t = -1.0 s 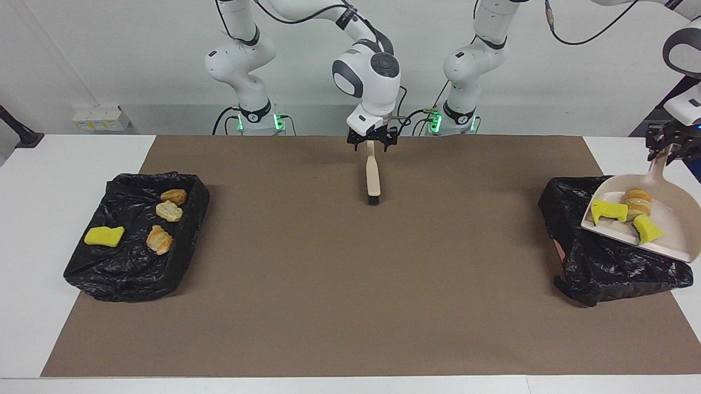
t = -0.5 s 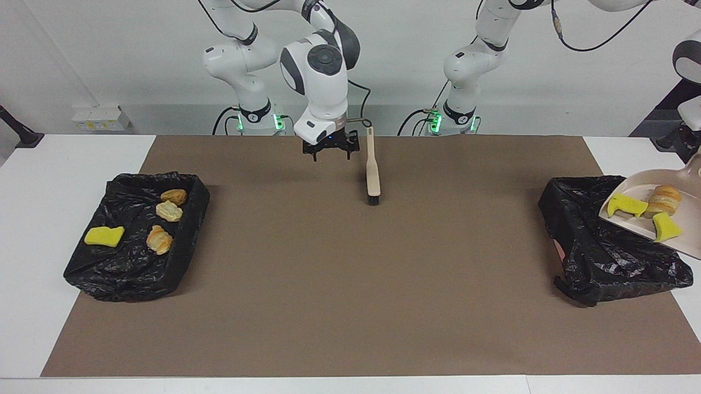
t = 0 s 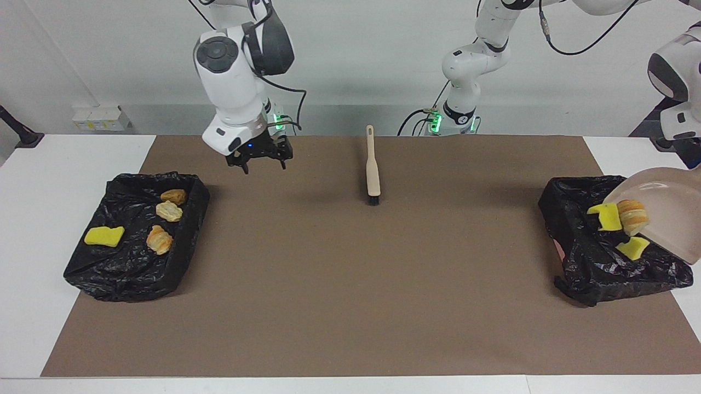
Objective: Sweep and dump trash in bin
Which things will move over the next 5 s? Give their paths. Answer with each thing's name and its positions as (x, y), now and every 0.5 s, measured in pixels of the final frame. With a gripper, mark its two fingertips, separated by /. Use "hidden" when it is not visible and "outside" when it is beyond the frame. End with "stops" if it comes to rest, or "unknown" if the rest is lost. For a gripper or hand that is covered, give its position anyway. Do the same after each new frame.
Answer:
beige dustpan: (666, 211) (671, 204) (669, 198) (622, 213) (540, 234) (447, 246) (388, 256) (376, 263) stops
notched yellow sponge piece: (605, 217) (619, 224) (621, 224) hidden (621, 224) stops
striped bread roll: (633, 217) (619, 236) (624, 239) stops
robot's left gripper: outside outside outside (662, 153)/(678, 159) (542, 175)/(556, 178) (438, 191)/(450, 193) (374, 210)/(385, 211) (370, 221)/(381, 222) (367, 222)/(379, 223) (385, 222)/(416, 221) (449, 197)/(483, 197)
robot's right gripper: (250, 172)/(284, 167) (179, 167)/(217, 163) (161, 155)/(200, 153) (164, 154)/(203, 153) stops

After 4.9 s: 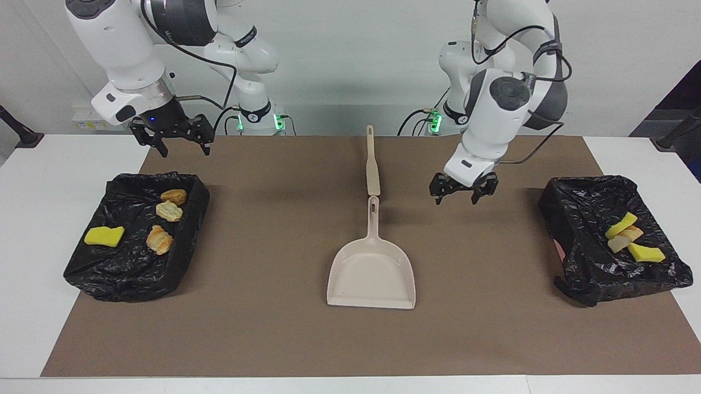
robot's left gripper: (441, 202)/(474, 201) (492, 168)/(528, 167) (523, 141)/(560, 139) (525, 138)/(563, 137) (529, 131)/(567, 130) stops

